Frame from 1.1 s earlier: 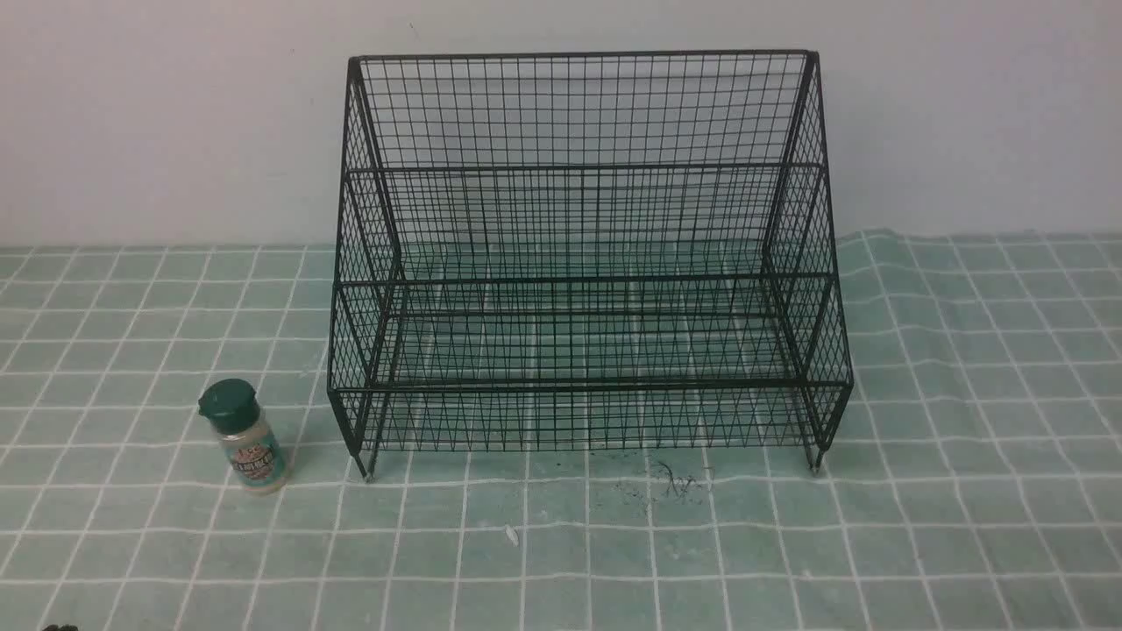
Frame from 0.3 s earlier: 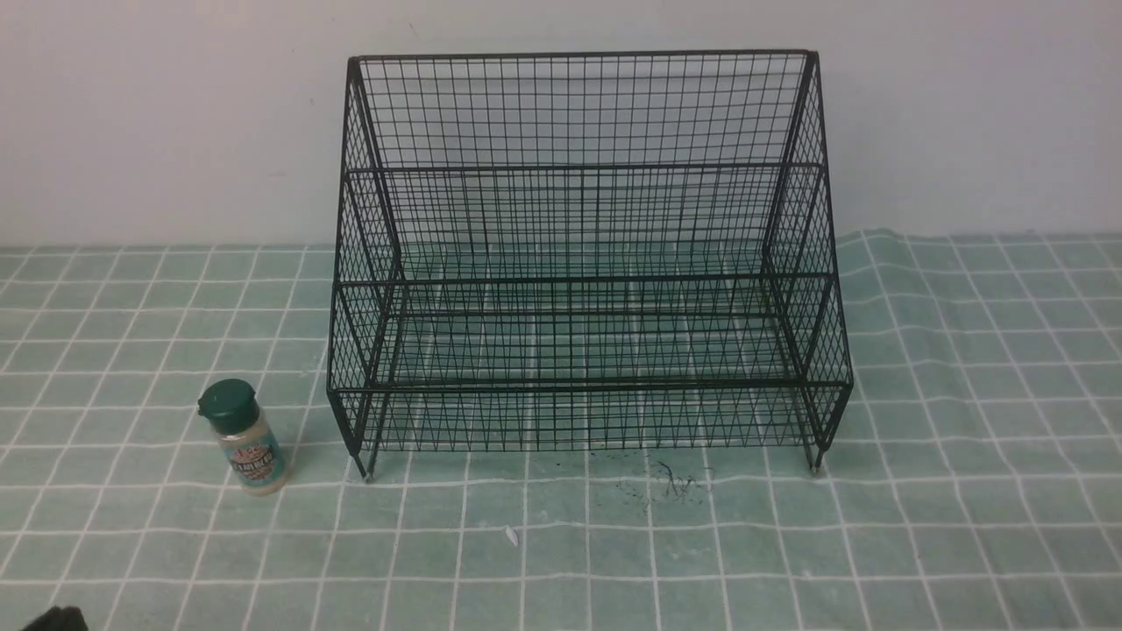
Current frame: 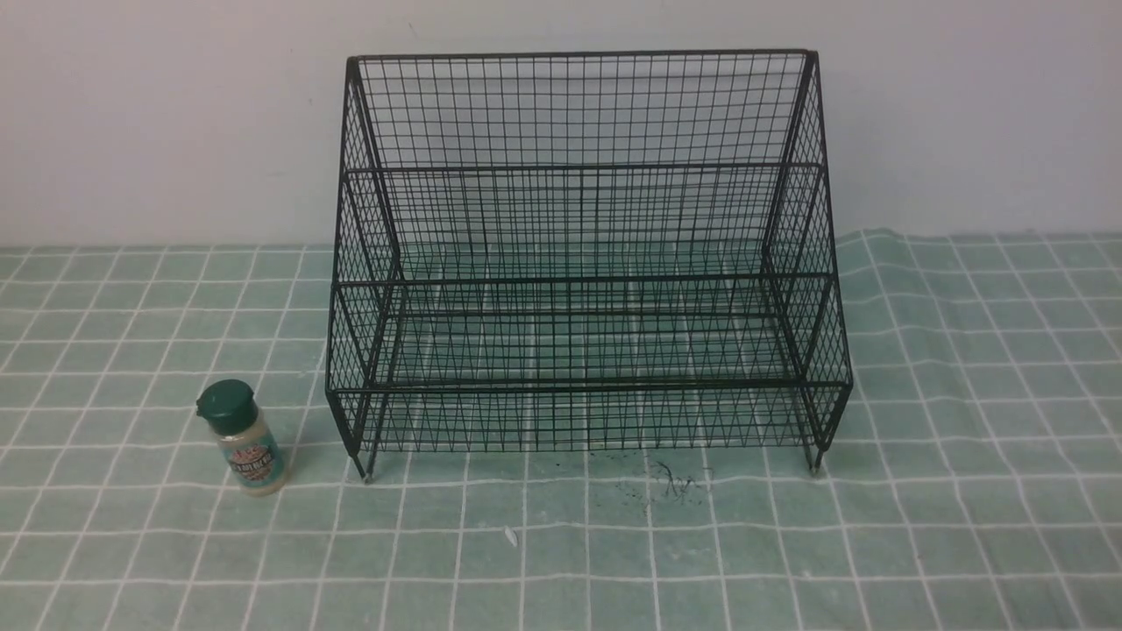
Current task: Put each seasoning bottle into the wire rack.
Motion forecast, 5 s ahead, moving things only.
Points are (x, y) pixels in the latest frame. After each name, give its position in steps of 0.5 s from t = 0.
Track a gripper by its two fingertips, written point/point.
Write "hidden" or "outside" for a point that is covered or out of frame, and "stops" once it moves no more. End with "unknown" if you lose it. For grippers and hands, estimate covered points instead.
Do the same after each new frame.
seasoning bottle with green cap: (242, 436) (243, 436) (244, 436) (244, 436) (244, 436) (203, 459) (266, 237) (403, 331) (409, 365) stops
robot's left gripper: outside (19, 385)/(19, 385) (171, 381)/(171, 381) (195, 359)/(251, 369) (211, 401)/(292, 413) (187, 427)/(232, 435) (219, 187)/(275, 199) (388, 290)/(431, 304) (400, 340)/(441, 355) (380, 255)/(432, 273) outside

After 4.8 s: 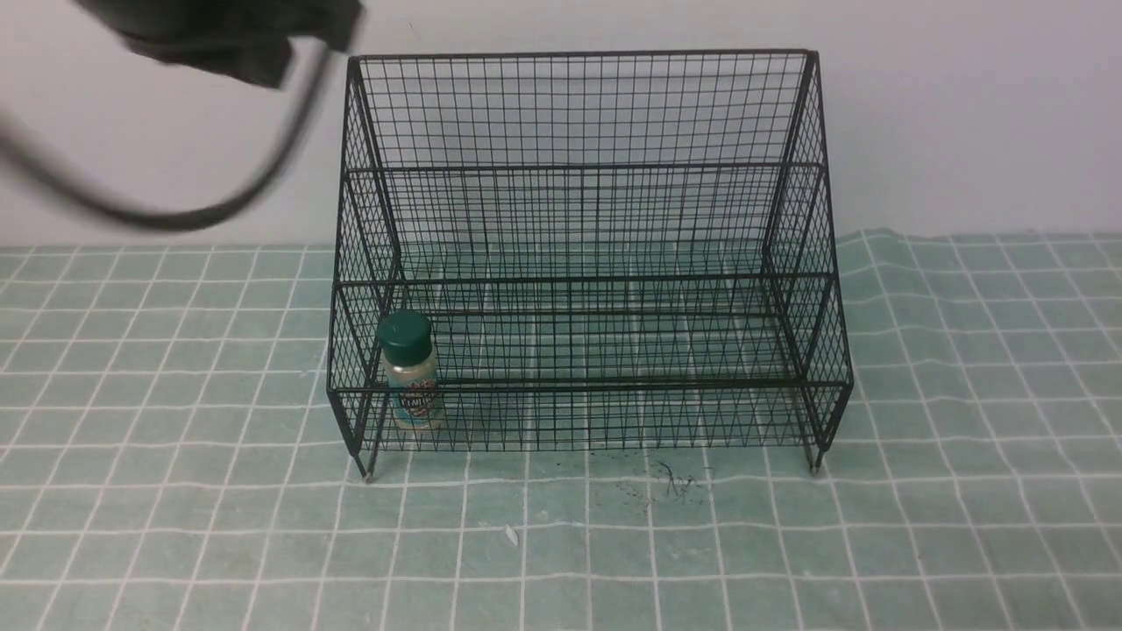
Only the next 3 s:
robot's left gripper: (270, 66)/(272, 67) outside outside outside outside stops

